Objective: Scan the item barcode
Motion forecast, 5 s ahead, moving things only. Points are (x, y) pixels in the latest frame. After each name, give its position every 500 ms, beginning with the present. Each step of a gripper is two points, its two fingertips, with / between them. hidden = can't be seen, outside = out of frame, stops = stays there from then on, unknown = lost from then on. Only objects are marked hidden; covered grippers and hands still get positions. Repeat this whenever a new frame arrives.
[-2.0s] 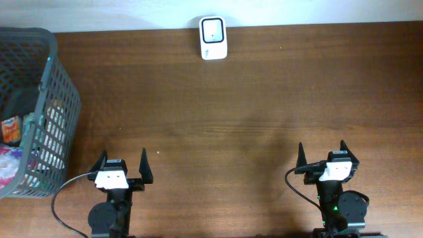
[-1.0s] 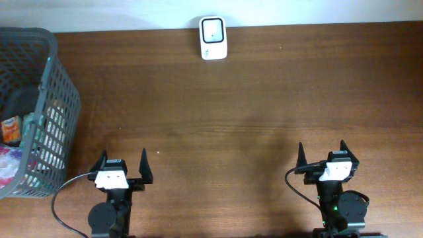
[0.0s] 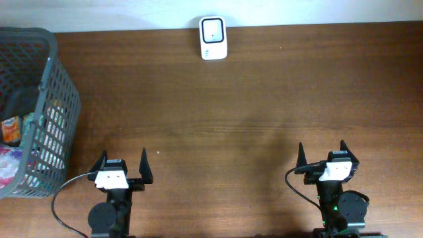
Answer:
red and purple packet: (12, 165) (12, 165) (12, 165) (12, 165) (12, 165) (12, 165) (12, 165) (6, 143) (39, 58) (190, 41) (230, 100)
robot's left gripper: (107, 152)/(142, 150) (97, 140)/(140, 145) (89, 82)/(139, 98) outside/(47, 1) outside (8, 162)/(29, 146) (13, 174)/(32, 160) (26, 166)/(27, 165) outside (192, 42)/(192, 42) (238, 98)/(241, 99)

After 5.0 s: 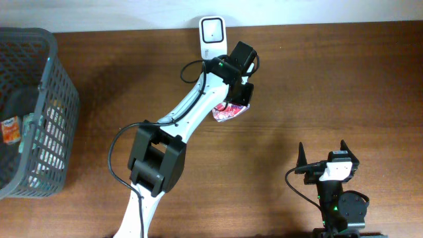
teal wipes packet: (30, 132) (30, 132) (30, 132) hidden hidden hidden (87, 39) (167, 87) (188, 99) stops
robot's left gripper: (238, 98)/(241, 99) (206, 40)/(242, 50) outside/(13, 53) (6, 130)/(36, 120) (29, 126)/(49, 124) outside (129, 38)/(131, 37) (182, 95)/(190, 94) (152, 29)/(173, 27) outside/(1, 96) (5, 129)/(30, 122)

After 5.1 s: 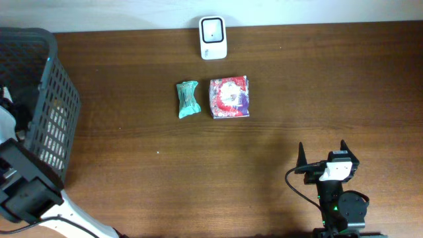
orange tissue pack: hidden hidden (11, 23) (82, 59) (163, 99) stops
green tissue pack: hidden hidden hidden hidden (38, 181) hidden hidden hidden hidden (104, 38) (130, 75)
robot's left gripper: (3, 133)/(27, 125) (11, 128)/(27, 123) (7, 108)/(7, 108) (148, 59)/(148, 59) (156, 94)/(165, 92) outside (15, 176)/(36, 146) (42, 182)/(49, 173) outside (74, 8)/(74, 8) (136, 74)/(136, 74)

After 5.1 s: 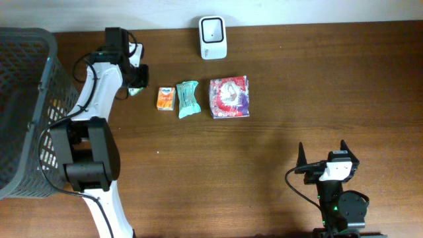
green tissue pack: (137, 84) (143, 95) (146, 100) stops
white tube with gold cap: (52, 136) (52, 136) (52, 136) (52, 136) (50, 133) (11, 92) (85, 85) (189, 90) (273, 93) stops
robot's left gripper: (140, 81)/(140, 81) (137, 81)/(152, 82) outside/(33, 25) (15, 135)/(44, 121) (51, 139)/(59, 134) outside (146, 8)/(147, 7) (279, 80)/(280, 79) (269, 74)/(288, 75) (110, 50)/(145, 41) (110, 50)/(145, 41)
robot's right gripper: (301, 144)/(337, 141) (301, 144)/(337, 141) (301, 144)/(337, 141) (301, 144)/(337, 141) (301, 144)/(337, 141) (301, 144)/(337, 141) (301, 144)/(337, 141) (301, 144)/(337, 141) (301, 144)/(337, 141) (301, 144)/(337, 141) (274, 176)/(306, 145)

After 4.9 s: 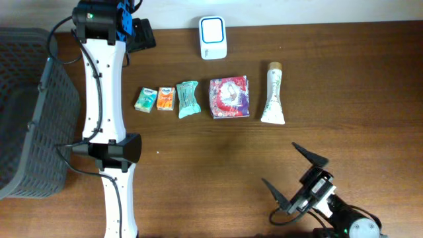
white tube with gold cap: (273, 93) (273, 93) (273, 93) (274, 94) (281, 99) (292, 107) (288, 111) (250, 100) (227, 90) (283, 105) (282, 110)
robot's right gripper: (264, 177)/(289, 146) (284, 73)/(319, 49) (256, 83)/(275, 83) (262, 91)/(273, 90) (270, 103)/(270, 103) (297, 97)/(317, 111) (293, 110)/(293, 110) (218, 85)/(218, 85) (209, 89)/(209, 89) (293, 93)/(294, 93) (265, 116)/(276, 115)

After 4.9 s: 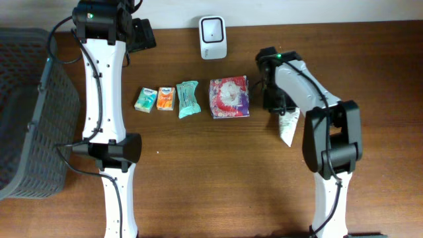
red and purple packet: (229, 97) (229, 97) (229, 97) (229, 97) (229, 97) (229, 97) (229, 97) (229, 97) (229, 98) (240, 100) (281, 102)
white tube with gold cap: (288, 116) (260, 88) (231, 60) (205, 38) (229, 43) (311, 52) (369, 74) (411, 106) (419, 112) stops
robot's right gripper: (279, 112)/(288, 112) (279, 98)/(303, 100) (259, 71)/(259, 71) (205, 31)/(205, 31) (196, 41)/(196, 42) (265, 17)/(266, 17) outside (412, 87)/(417, 105) (232, 81)/(260, 80) (240, 100)/(241, 100) (261, 98)/(271, 95)

